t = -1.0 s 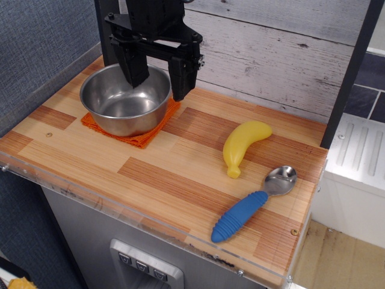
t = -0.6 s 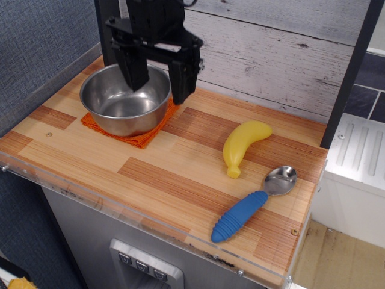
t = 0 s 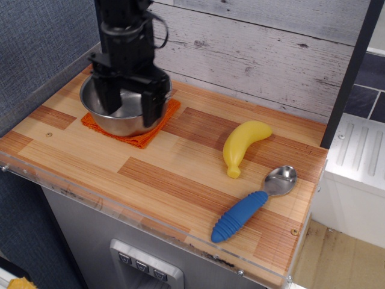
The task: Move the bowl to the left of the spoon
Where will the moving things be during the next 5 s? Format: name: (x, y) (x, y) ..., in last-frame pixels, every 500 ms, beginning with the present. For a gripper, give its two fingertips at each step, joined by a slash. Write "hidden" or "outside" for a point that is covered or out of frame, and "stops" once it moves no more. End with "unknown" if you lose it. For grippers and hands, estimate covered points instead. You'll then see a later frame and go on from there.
steel bowl: (126, 99) (126, 99) (125, 99) (118, 98) (111, 98) (140, 138) (143, 159) (150, 167) (159, 167) stops
black robot gripper: (112, 112)/(150, 125) (119, 125)/(150, 137) (143, 129)/(156, 135) (144, 120)/(157, 127) (146, 111)/(159, 118) (171, 158)/(183, 164) (171, 180)/(182, 186) (179, 187)/(194, 195) (178, 164)/(212, 181) (135, 103)/(177, 121) (117, 89)/(159, 105)

